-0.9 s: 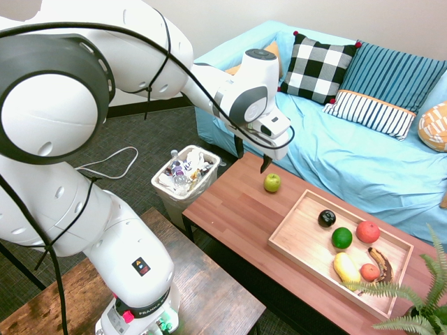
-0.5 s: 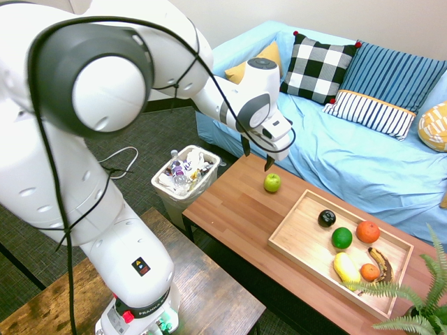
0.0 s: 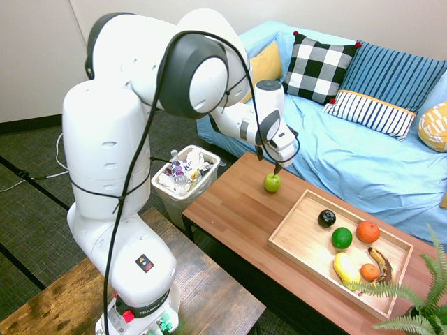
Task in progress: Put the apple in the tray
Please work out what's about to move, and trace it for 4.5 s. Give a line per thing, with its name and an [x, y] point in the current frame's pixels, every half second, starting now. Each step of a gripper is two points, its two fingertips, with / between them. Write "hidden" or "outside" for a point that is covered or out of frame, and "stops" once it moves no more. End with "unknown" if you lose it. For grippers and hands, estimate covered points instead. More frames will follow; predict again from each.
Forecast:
green apple: [272, 183] [272, 183] [272, 183] [272, 183] [273, 182] [287, 177] [319, 193] [319, 226] [311, 237] [309, 238]
gripper: [276, 171]/[263, 158] [280, 174]/[268, 162] [281, 180]/[270, 168] [281, 186]/[270, 175] [279, 186]/[269, 175] [290, 174]/[281, 165] [328, 200]/[318, 187] [326, 232]/[316, 217] [317, 243]/[308, 228] [316, 243]/[307, 228]

